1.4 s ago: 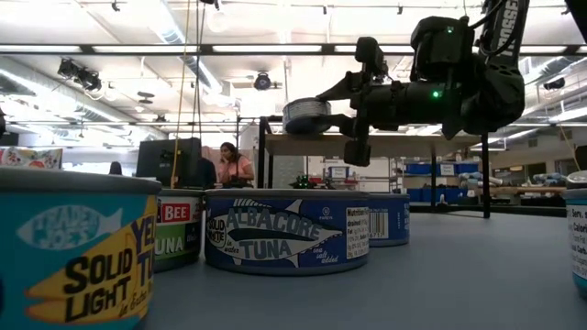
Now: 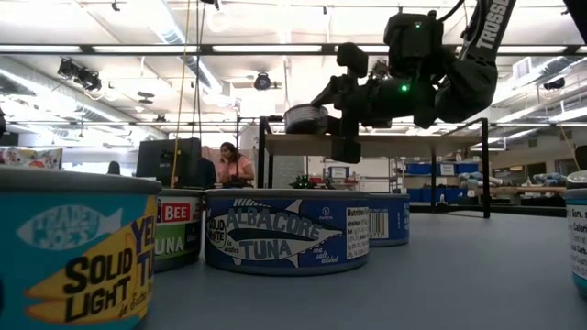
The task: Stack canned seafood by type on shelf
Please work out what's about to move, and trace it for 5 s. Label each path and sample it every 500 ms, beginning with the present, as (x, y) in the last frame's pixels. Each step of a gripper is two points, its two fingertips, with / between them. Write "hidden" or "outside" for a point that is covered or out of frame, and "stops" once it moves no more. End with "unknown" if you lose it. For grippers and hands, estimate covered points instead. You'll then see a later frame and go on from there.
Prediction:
robot's left gripper: outside outside outside outside outside (297, 64)/(297, 64) (297, 98)/(297, 98) (300, 100)/(300, 100) (299, 106)/(299, 106) (298, 118)/(298, 118) (302, 120)/(302, 120)

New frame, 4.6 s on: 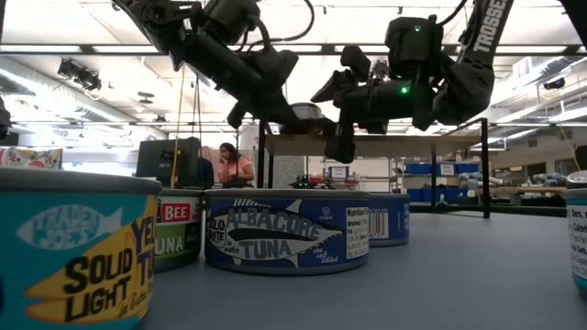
blue tuna can: (300, 118) (301, 120) (301, 121) (303, 121) (306, 120) (309, 119) (312, 118) (307, 121) (303, 123) stops
robot's left gripper: (299, 123)/(299, 123) (304, 119)/(304, 119) (300, 105)/(300, 105) (300, 108)/(300, 108) (297, 116)/(297, 116) (295, 120)/(295, 120) (295, 120)/(295, 120) (288, 114)/(288, 114) (273, 93)/(273, 93) (243, 9)/(243, 9) outside
robot's right gripper: (312, 100)/(308, 122) (311, 101)/(307, 124) (311, 103)/(308, 125) (312, 103)/(308, 125) (310, 101)/(307, 124) (306, 101)/(303, 125) (295, 97)/(291, 120) (277, 88)/(274, 112) (268, 75)/(266, 103) (377, 34)/(374, 74) outside

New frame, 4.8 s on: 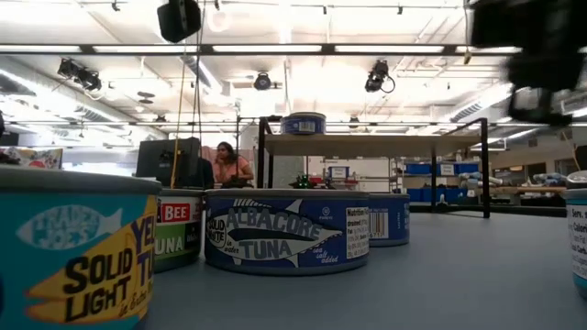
robot's left gripper: outside outside outside outside outside (302, 97)/(302, 96) (335, 160)/(335, 160) (350, 175)/(350, 175) (339, 185)/(339, 185) (333, 182)/(333, 182) (324, 197)/(324, 197)
robot's right gripper: (532, 8)/(520, 65) outside (390, 114)/(391, 121) (374, 194)/(374, 194) (369, 196)/(369, 196) (384, 130)/(384, 130) (422, 127)/(422, 127) (430, 120)/(430, 120) (440, 134)/(441, 135) stops

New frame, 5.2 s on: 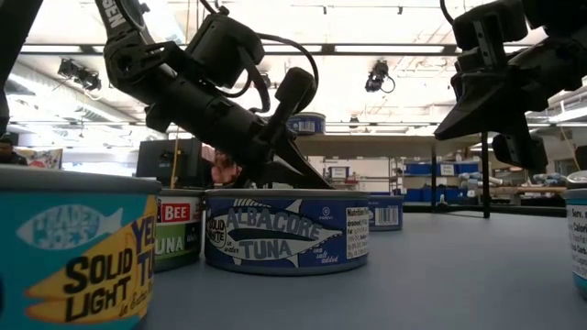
blue tuna can: (368, 213) (368, 211) (362, 201) (362, 195) (393, 209) (398, 210) (399, 210) (399, 210) (395, 199) (393, 190) (404, 191)
robot's left gripper: (324, 198)/(324, 198) (321, 206)/(321, 206) (316, 218)/(316, 217) (318, 215)/(319, 215) (337, 190)/(337, 190) (362, 174)/(362, 174) (374, 188)/(374, 188) (372, 196)/(372, 196) (366, 209)/(366, 209) (373, 203)/(373, 203) (382, 194)/(382, 194)
robot's right gripper: (437, 135)/(438, 136) (437, 134)/(438, 136) (437, 134)/(438, 137) (405, 84)/(406, 101) (396, 128)/(406, 145) (419, 117)/(428, 136) (433, 123)/(441, 141) (446, 144)/(456, 159) (437, 157)/(450, 173) (413, 127)/(420, 147) (430, 137)/(435, 153)

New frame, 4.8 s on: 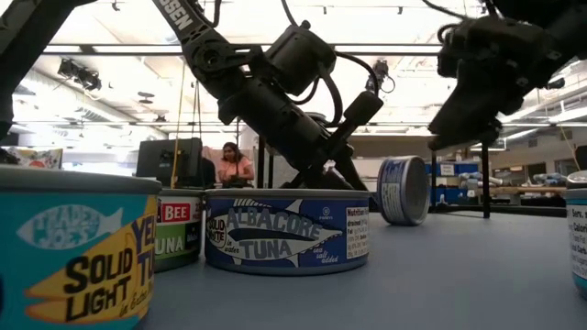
robot's left gripper: (376, 201)/(376, 201) (384, 193)/(384, 193) (394, 177)/(394, 177) (401, 171)/(401, 171) (404, 168)/(404, 168) (405, 168)/(405, 168) (406, 165)/(406, 165) (406, 163)/(406, 163) (408, 160)/(408, 160) (413, 152)/(413, 152) (328, 104)/(328, 104)
robot's right gripper: (430, 134)/(432, 150) (442, 135)/(429, 136) (430, 127)/(436, 137) (413, 131)/(427, 146) (414, 132)/(431, 151) (405, 148)/(424, 166) (409, 149)/(427, 167) (407, 152)/(424, 169) (430, 107)/(443, 132) (448, 113)/(457, 127) (429, 111)/(440, 122)

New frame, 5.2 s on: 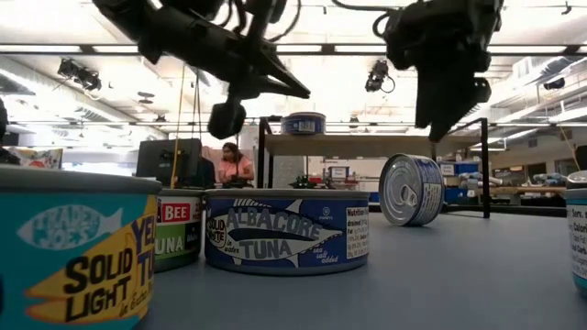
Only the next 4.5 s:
blue tuna can: (412, 191) (412, 191) (412, 191) (410, 190) (370, 118) (340, 69) (316, 85) (302, 99) stops
robot's left gripper: (308, 92)/(308, 91) (304, 91)/(304, 90) (304, 91)/(304, 90) (304, 92)/(305, 91) (309, 82)/(309, 81) (319, 51)/(320, 50) (300, 35)/(300, 34) (295, 40)/(295, 39) stops
robot's right gripper: (421, 128)/(434, 142) (387, 142)/(420, 157) (400, 176)/(428, 183) (409, 177)/(422, 181) (369, 107)/(383, 118) (342, 45)/(344, 61) (319, 77)/(321, 92) (305, 92)/(308, 106) (306, 94)/(310, 110) (303, 85)/(307, 106)

